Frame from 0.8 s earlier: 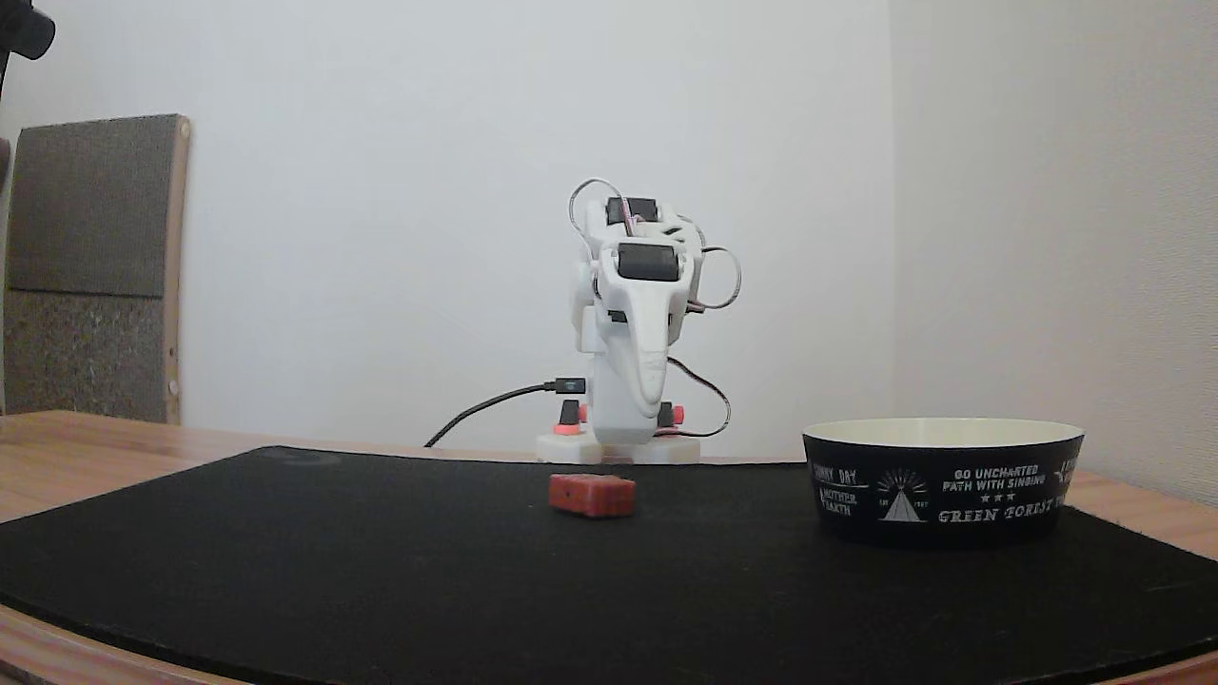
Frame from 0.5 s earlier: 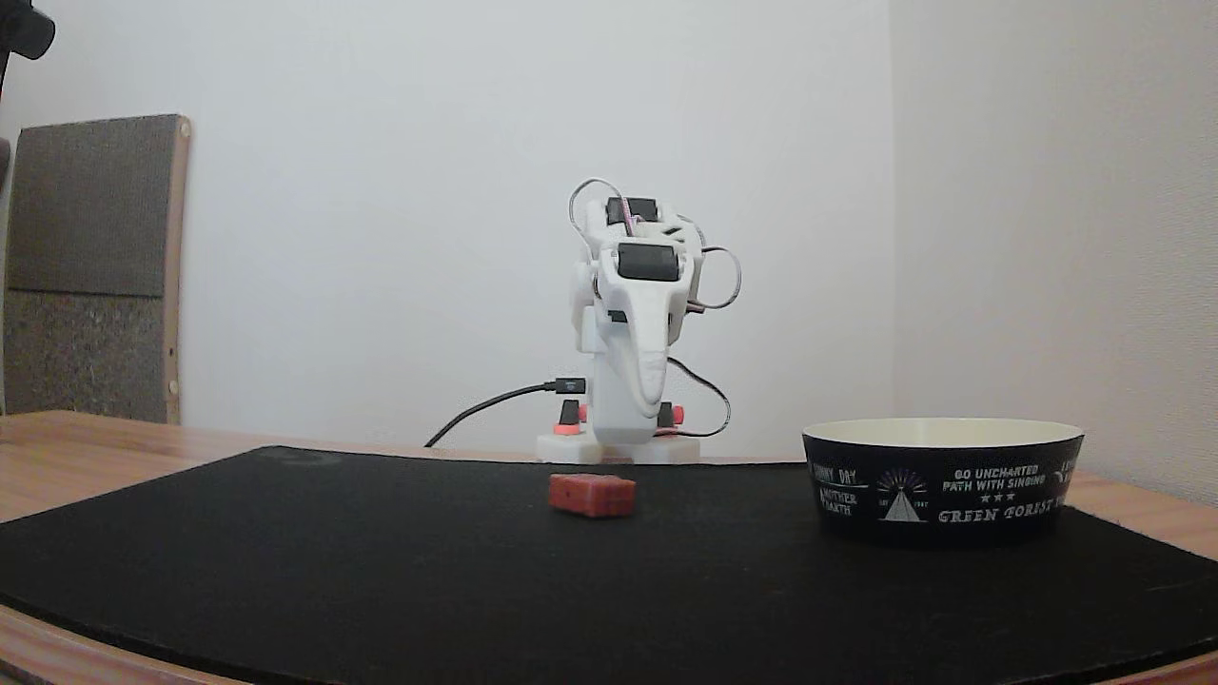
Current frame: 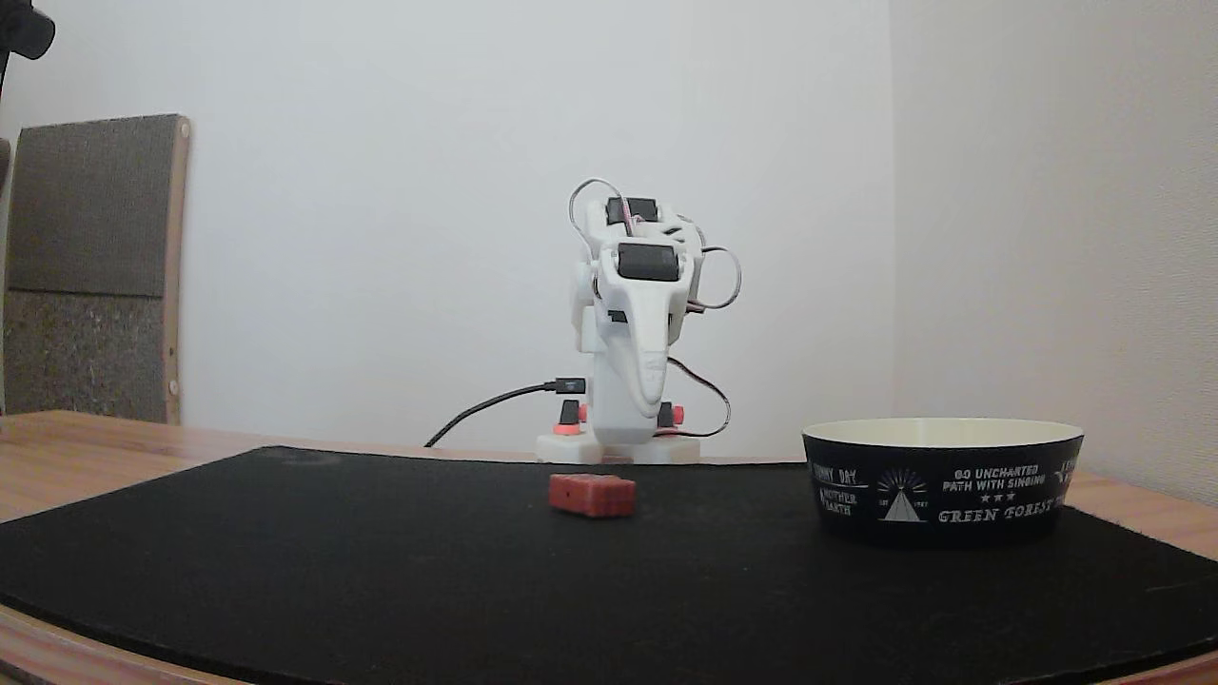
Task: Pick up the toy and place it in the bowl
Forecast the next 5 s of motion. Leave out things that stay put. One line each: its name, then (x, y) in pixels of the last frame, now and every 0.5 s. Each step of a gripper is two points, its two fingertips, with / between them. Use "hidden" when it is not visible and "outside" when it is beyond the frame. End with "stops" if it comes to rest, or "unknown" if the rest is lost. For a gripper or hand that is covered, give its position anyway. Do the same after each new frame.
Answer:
red toy block: (592, 495) (592, 495) (592, 495) (592, 495) (592, 495) (592, 495) (592, 495) (592, 495) (592, 495) (656, 441) (762, 352)
white robot gripper: (653, 401)/(651, 415) (653, 401)/(651, 415) (653, 401)/(651, 415) (639, 413)/(638, 424) (609, 431)/(619, 440) (541, 456)/(605, 460) (518, 471)/(611, 472) (525, 479)/(630, 478) (529, 507)/(634, 497) (622, 455)/(687, 456) (775, 350)/(773, 376)

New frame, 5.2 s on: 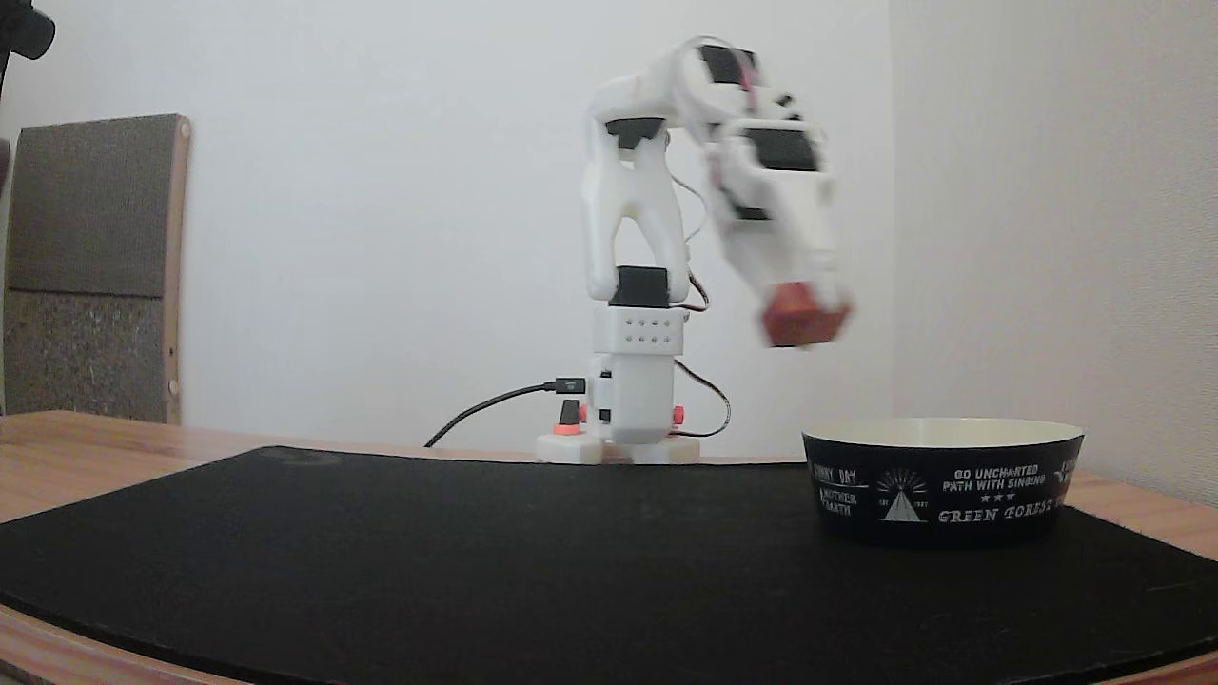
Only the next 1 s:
red toy block: (805, 316) (896, 449) hidden
white robot gripper: (835, 308)/(807, 344) (944, 306)/(883, 388) (725, 365)/(719, 379)

